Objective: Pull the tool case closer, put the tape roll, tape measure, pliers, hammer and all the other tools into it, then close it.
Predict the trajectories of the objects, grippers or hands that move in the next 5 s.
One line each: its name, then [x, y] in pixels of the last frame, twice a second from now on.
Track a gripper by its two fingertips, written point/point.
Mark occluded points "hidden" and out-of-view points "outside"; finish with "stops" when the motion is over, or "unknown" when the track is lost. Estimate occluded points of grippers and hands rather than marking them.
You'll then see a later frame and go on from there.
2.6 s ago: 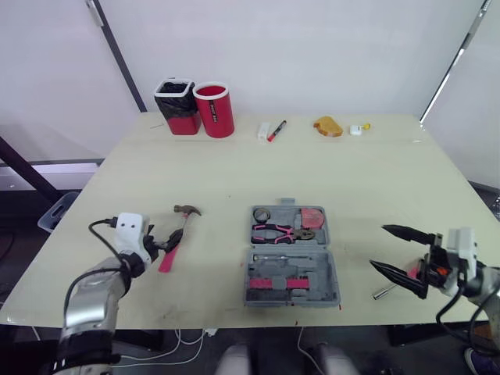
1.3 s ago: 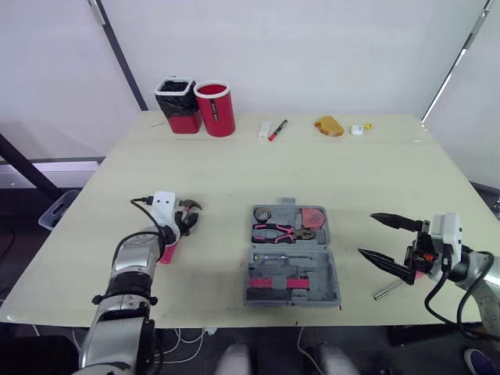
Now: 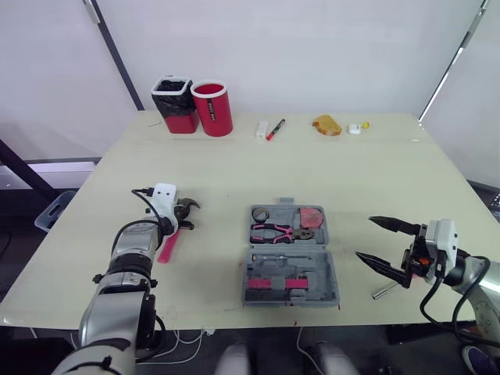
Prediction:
pink-handled hammer: [177, 229] [185, 231] [194, 233] [232, 237] [282, 246] [293, 261] [295, 263] [295, 266] [293, 275] stops
left gripper: [184, 208]/[190, 209] [201, 211]/[205, 214] [218, 214]/[221, 218] [260, 226]/[263, 231] [310, 245]/[312, 251] [322, 264]/[321, 270] [324, 267]/[323, 274] [325, 267]/[323, 277] [324, 262]/[323, 280] [318, 246]/[319, 264] [314, 248]/[316, 266]
right gripper: [368, 218]/[355, 252] [364, 223]/[354, 259] [359, 227]/[354, 265] [368, 234]/[363, 273] [381, 240]/[375, 279] [382, 240]/[375, 279] [383, 242]/[375, 280] stops

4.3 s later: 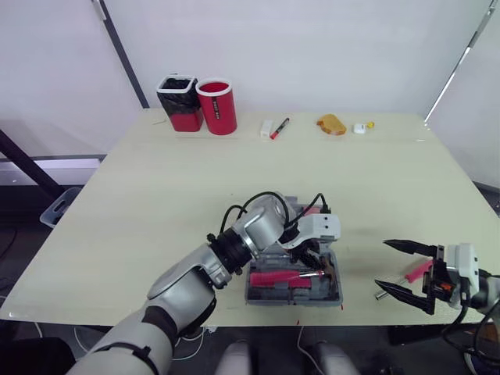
pink-handled hammer: [293, 275] [293, 275] [293, 275] [293, 275] [291, 269] [289, 265] [290, 263] [290, 265] stops
left gripper: [320, 251]/[321, 269] [316, 238]/[316, 257] [316, 258]/[318, 274] [324, 265]/[323, 278] [320, 270]/[320, 276] [319, 266]/[319, 272] [319, 264]/[318, 271] [319, 264]/[319, 273] [313, 255]/[319, 272] [308, 242]/[313, 254] [297, 243]/[298, 249]

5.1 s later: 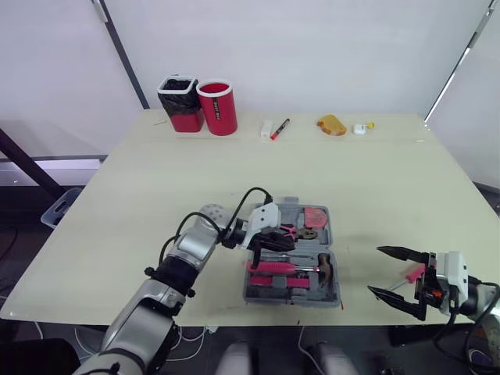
left gripper: [295, 245]/[295, 248] [295, 259]/[294, 262] [296, 265]/[295, 269] [298, 266]/[298, 269] [269, 245]/[271, 252] [208, 237]/[220, 251] [152, 261]/[175, 278] [157, 257]/[177, 278] [202, 232]/[211, 265] [238, 222]/[238, 265] [249, 218]/[246, 264]
right gripper: [376, 248]/[367, 286] [376, 246]/[367, 284] [376, 247]/[367, 284] [376, 247]/[368, 285] [390, 247]/[377, 280] [427, 260]/[406, 284] [471, 286]/[445, 303] [469, 281]/[439, 294] [437, 260]/[406, 268] [422, 263]/[397, 265] [411, 264]/[389, 263]

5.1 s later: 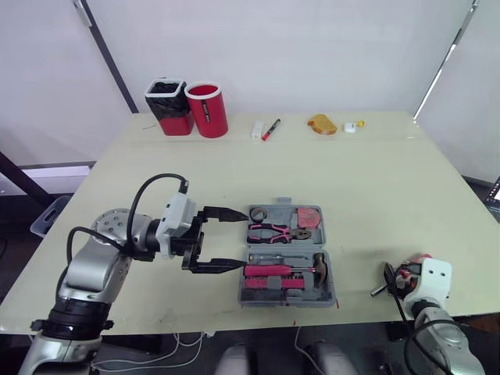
pink-handled screwdriver: [402, 275] [405, 264] [409, 262] [360, 262] [313, 273] [291, 286] [287, 292] [283, 293] stops
left gripper: [250, 218]/[247, 264] [251, 218]/[248, 263] [252, 217]/[249, 263] [244, 224]/[239, 269] [228, 239]/[219, 285] [218, 253]/[206, 301] [216, 258]/[203, 306] [214, 258]/[203, 308] [214, 259]/[202, 308] [213, 259]/[202, 307] [202, 258]/[196, 301]
right gripper: [409, 264]/[387, 263] [407, 264]/[401, 265] [411, 262]/[405, 263] [358, 258]/[354, 266] [311, 267]/[310, 276] [290, 281]/[289, 289] [285, 287]/[285, 295] [282, 289]/[281, 297] [279, 290]/[278, 296] [275, 289]/[276, 295] [297, 287]/[294, 293]

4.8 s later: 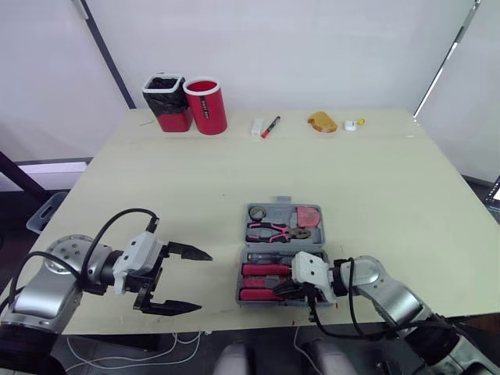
pink-handled hammer: [285, 270] [285, 270] [285, 270] [285, 270] [285, 270] [285, 270] [285, 270] [285, 270] [286, 271] [287, 277] [288, 285]
pink-handled screwdriver: [284, 295] [284, 295] [284, 295] [284, 295] [284, 295] [284, 295] [284, 295] [284, 295] [285, 297] [287, 304] [287, 313]
grey tool case: [286, 255] [286, 255] [286, 255] [286, 255] [286, 255] [286, 255] [286, 255] [286, 255] [287, 256] [289, 261] [290, 269]
left gripper: [212, 259]/[202, 307] [187, 256]/[189, 292] [162, 252]/[176, 276] [143, 251]/[167, 266] [160, 254]/[180, 270] [203, 240]/[210, 251] [231, 245]/[232, 249] [242, 246]/[242, 249] [249, 247]/[248, 250] [251, 252]/[250, 255] [251, 259]/[249, 262]
right gripper: [273, 289]/[274, 294] [333, 284]/[325, 293] [393, 278]/[375, 292] [442, 275]/[417, 291] [432, 272]/[411, 285] [360, 245]/[356, 252] [333, 249]/[333, 252] [324, 248]/[324, 251] [322, 248]/[323, 251] [323, 253]/[324, 255] [324, 259]/[325, 262]

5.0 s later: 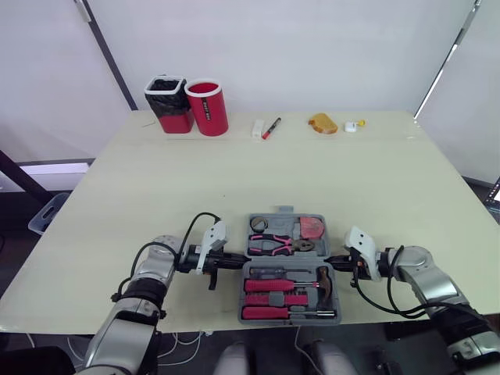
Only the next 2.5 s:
left gripper: [251, 259]/[249, 262] [242, 252]/[242, 255] [263, 288]/[262, 292] [267, 293]/[266, 297] [267, 297]/[266, 301] [249, 297]/[248, 301]
right gripper: [324, 259]/[325, 262] [341, 251]/[338, 258] [337, 223]/[325, 235] [317, 225]/[313, 233] [303, 226]/[306, 230] [312, 224]/[315, 228]

